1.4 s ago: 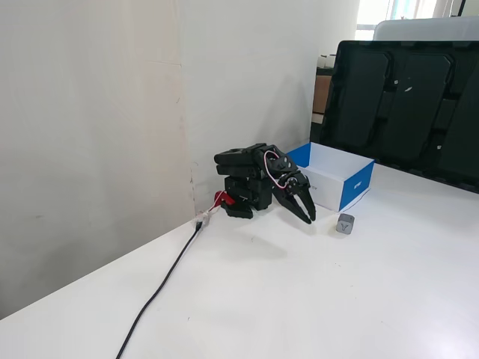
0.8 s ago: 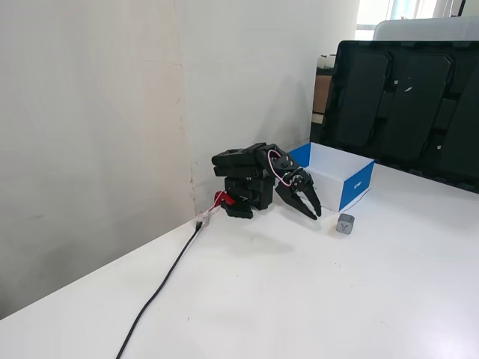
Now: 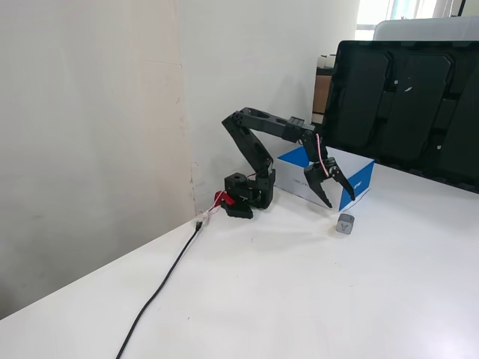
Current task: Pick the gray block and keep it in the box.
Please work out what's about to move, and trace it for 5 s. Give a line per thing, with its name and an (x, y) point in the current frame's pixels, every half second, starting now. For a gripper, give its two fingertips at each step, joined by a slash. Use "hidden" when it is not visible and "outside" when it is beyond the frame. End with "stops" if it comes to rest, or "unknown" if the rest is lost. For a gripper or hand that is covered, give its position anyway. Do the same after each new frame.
gray block: (345, 224) (345, 224) (343, 222) (333, 171) (327, 141) hidden hidden hidden hidden hidden hidden
black robot gripper: (331, 208)/(353, 200) (335, 222)/(362, 221) (334, 224)/(352, 224) (327, 177)/(340, 175) (326, 151)/(336, 146) (338, 166)/(343, 163) (336, 201)/(341, 199) (321, 215)/(326, 213) (318, 218)/(322, 215) (315, 220)/(319, 217) (313, 221)/(317, 218)

